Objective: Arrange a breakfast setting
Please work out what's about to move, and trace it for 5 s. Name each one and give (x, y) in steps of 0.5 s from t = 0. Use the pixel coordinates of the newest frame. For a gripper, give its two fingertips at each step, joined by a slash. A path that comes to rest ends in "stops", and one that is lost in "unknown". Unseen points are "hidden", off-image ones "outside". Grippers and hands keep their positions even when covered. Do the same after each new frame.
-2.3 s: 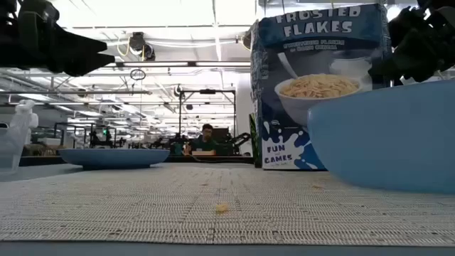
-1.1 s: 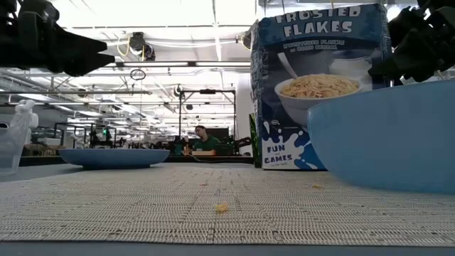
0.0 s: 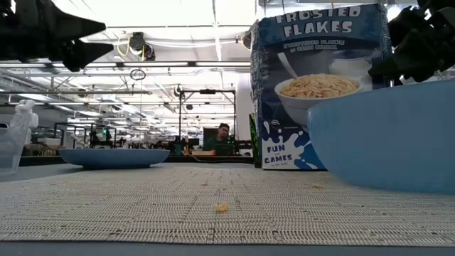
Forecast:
blue Frosted Flakes cereal box: (322, 88) (322, 88) (322, 88) (322, 88) (322, 89) (321, 91) (321, 92) (313, 91) (284, 75) (261, 60) (249, 51)
robot's left gripper: (114, 45)/(105, 25) (111, 30)/outside (156, 24)/outside (216, 57)/(225, 42) (253, 85)/(263, 71) (278, 83)/(290, 68) (282, 79)/(286, 73) (281, 72)/(283, 69) (251, 51)/(252, 48) (224, 17)/(224, 13) (212, 7)/(212, 3)
robot's right gripper: (367, 77)/(356, 90) (368, 77)/(356, 89) (368, 78)/(355, 89) (368, 77)/(355, 89) (368, 77)/(355, 88) (368, 77)/(355, 87) (367, 77)/(355, 87) (367, 77)/(355, 88) (367, 75)/(354, 86) (343, 30)/(333, 49) (310, 16)/(305, 34)

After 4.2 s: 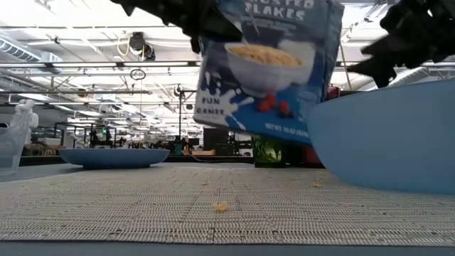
blue Frosted Flakes cereal box: (268, 65) (256, 56) (245, 47) (235, 40) (234, 39) (234, 39) (234, 35) (235, 25) (240, 16) (246, 7) (247, 6)
robot's left gripper: (239, 36)/(240, 33) (217, 10)/(217, 6) (212, 6)/(212, 1) (213, 4)/outside (213, 4)/outside (212, 5)/outside (214, 5)/outside (211, 4)/outside outside (128, 10)/outside (151, 42)/(142, 23)
robot's right gripper: (359, 55)/(348, 71) (325, 25)/(318, 43) (303, 16)/(298, 35) (288, 20)/(283, 40) (266, 10)/(264, 23) (265, 17)/(265, 17) (266, 12)/(266, 12) (268, 4)/(268, 4) outside outside outside

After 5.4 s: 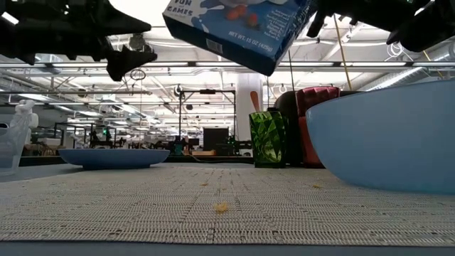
blue Frosted Flakes cereal box: (247, 6) (248, 6) (248, 6) (253, 3) (256, 1) (256, 1) (256, 1) (255, 1) (253, 0) (248, 0) (242, 0)
robot's left gripper: (158, 56)/(151, 27) (174, 66)/(168, 33) (210, 55)/(209, 22) (222, 33)/outside (220, 18)/outside (220, 17)/outside (220, 13)/outside (220, 13)/outside (220, 11)/outside outside outside
robot's right gripper: outside outside outside outside outside outside outside outside outside outside outside/(299, 8)

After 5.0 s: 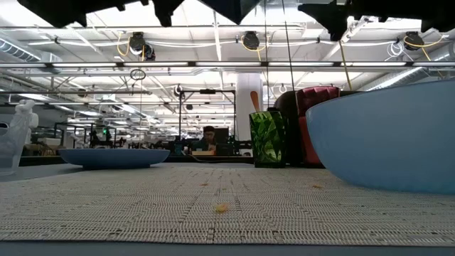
blue Frosted Flakes cereal box: (242, 0) (239, 0) (241, 0) (251, 0) (260, 0) (245, 0) (252, 0) (250, 16) (254, 10) (257, 7) (256, 12)
robot's left gripper: outside outside outside (181, 1)/outside outside outside outside (172, 5)/outside (172, 4)/outside outside outside
robot's right gripper: outside/(299, 8) outside/(301, 24) outside/(301, 25) (308, 10)/(302, 34) stops

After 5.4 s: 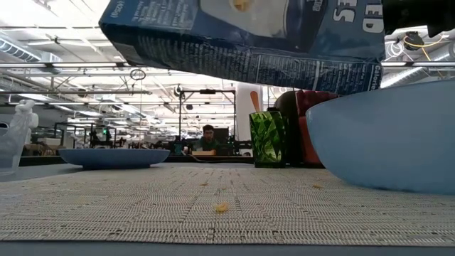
blue Frosted Flakes cereal box: (255, 16) (254, 21) (253, 26) (253, 29) (254, 26) (260, 18) (264, 13) (265, 13) (267, 9) (264, 8) (261, 7)
robot's right gripper: (308, 10)/(302, 34) (308, 10)/(302, 35) (308, 10)/(302, 34) (308, 11)/(302, 35) (311, 4)/(303, 31) outside/(312, 19) outside/(313, 25) outside/(313, 25) outside/(313, 25) outside/(313, 27) (328, 17)/(317, 43)

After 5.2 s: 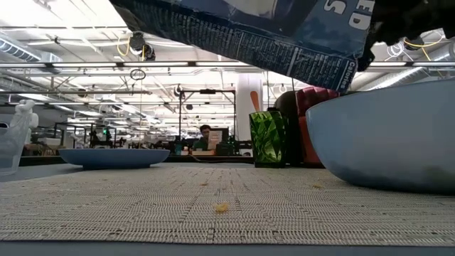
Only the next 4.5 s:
robot's left gripper: outside outside outside outside outside outside outside (169, 23)/outside (169, 32)/(153, 3) (171, 33)/outside
robot's right gripper: (340, 22)/(326, 51) (368, 10)/(344, 49) outside/(347, 21) outside/(326, 19) outside outside outside outside outside outside

